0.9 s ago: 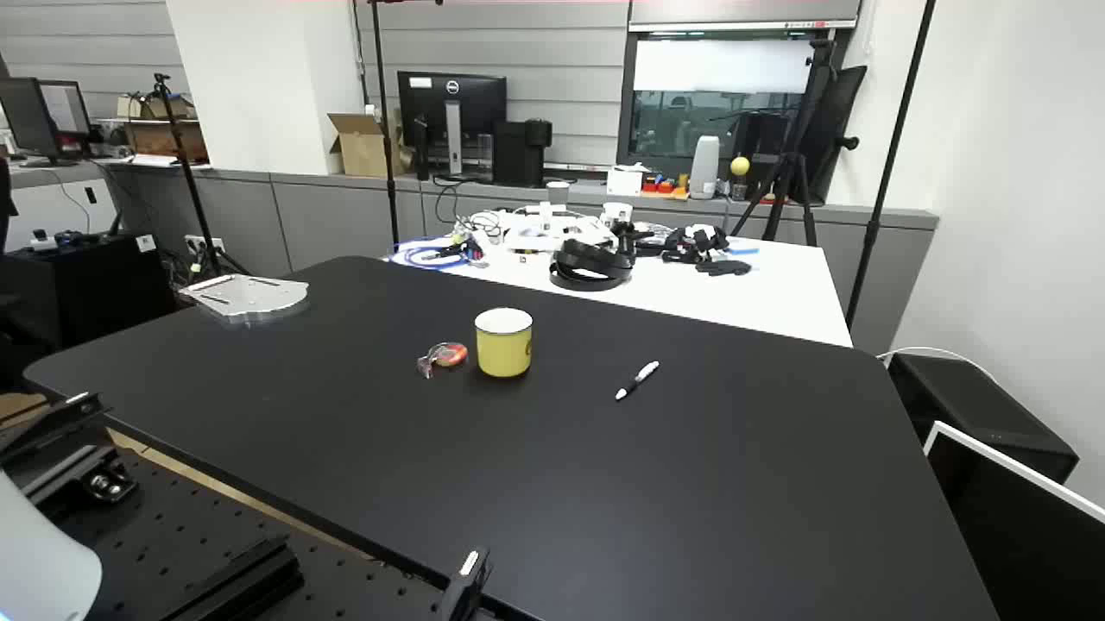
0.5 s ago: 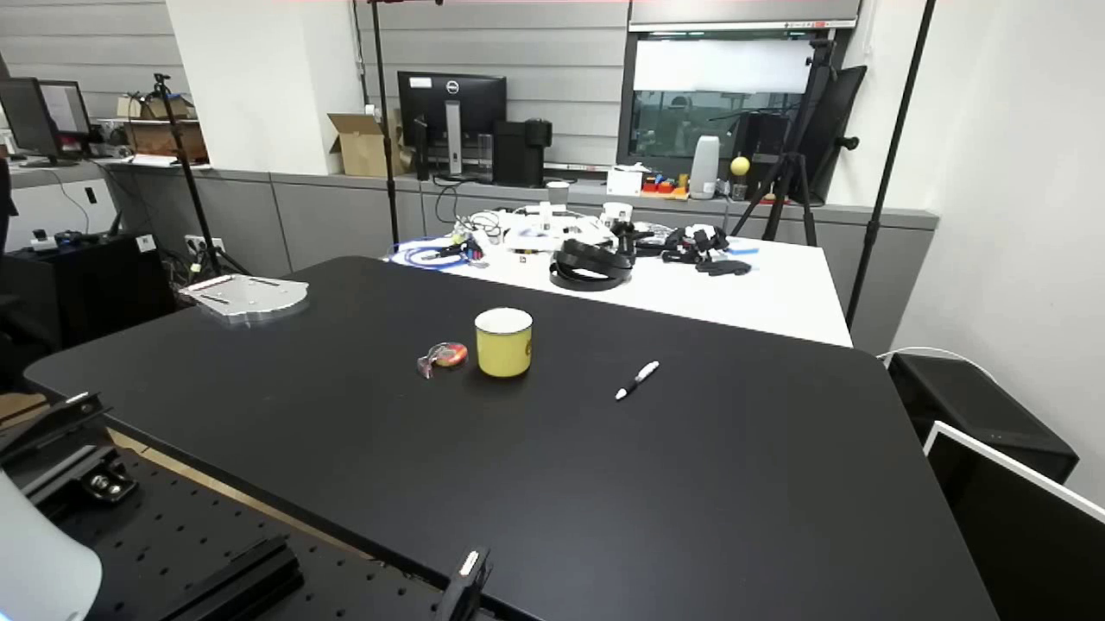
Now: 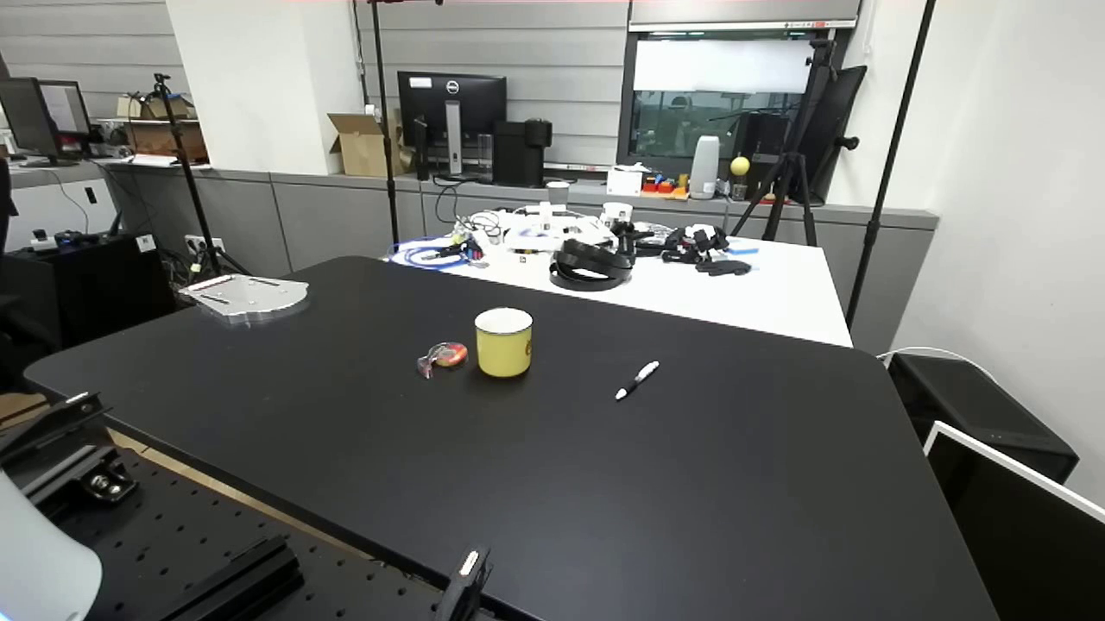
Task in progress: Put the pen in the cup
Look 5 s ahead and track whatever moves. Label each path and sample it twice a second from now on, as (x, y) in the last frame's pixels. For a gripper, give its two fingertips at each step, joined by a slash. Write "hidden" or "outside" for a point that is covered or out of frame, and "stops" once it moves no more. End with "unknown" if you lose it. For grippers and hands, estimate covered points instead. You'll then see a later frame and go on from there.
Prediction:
gripper: outside outside (492, 26)/(403, 7) (571, 50)/(496, 38) (664, 71)/(596, 66) (709, 111)/(650, 107) (696, 189)/(643, 179) (689, 248)/(638, 233) (671, 303)/(618, 283) (668, 308)/(615, 288) (668, 320)/(615, 302)

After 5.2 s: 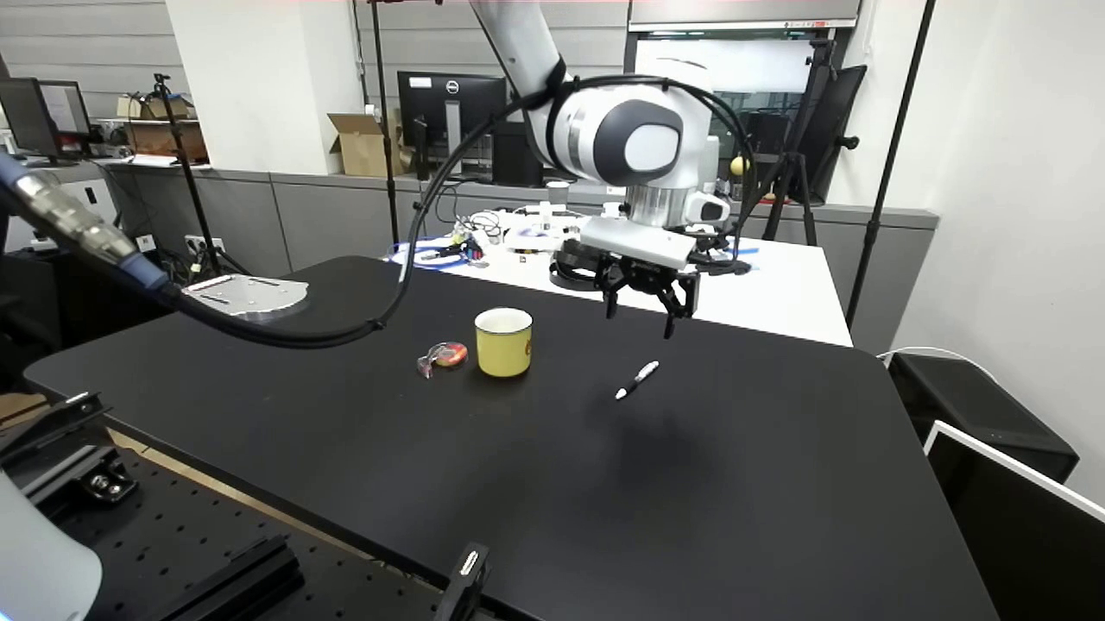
black and white pen: (637, 379) (637, 379) (637, 379) (637, 379) (638, 376) (633, 355) (606, 300) (543, 285) (501, 285) (488, 301) (493, 332)
gripper: (666, 335)/(614, 318) (663, 368)/(613, 351) (660, 386)/(611, 368) (646, 394)/(617, 383) (638, 388)/(632, 385) (633, 362)/(627, 359) (601, 303)/(596, 300) (530, 280)/(526, 277) (484, 269)/(481, 266) (477, 290)/(474, 287) (488, 301)/(476, 289)

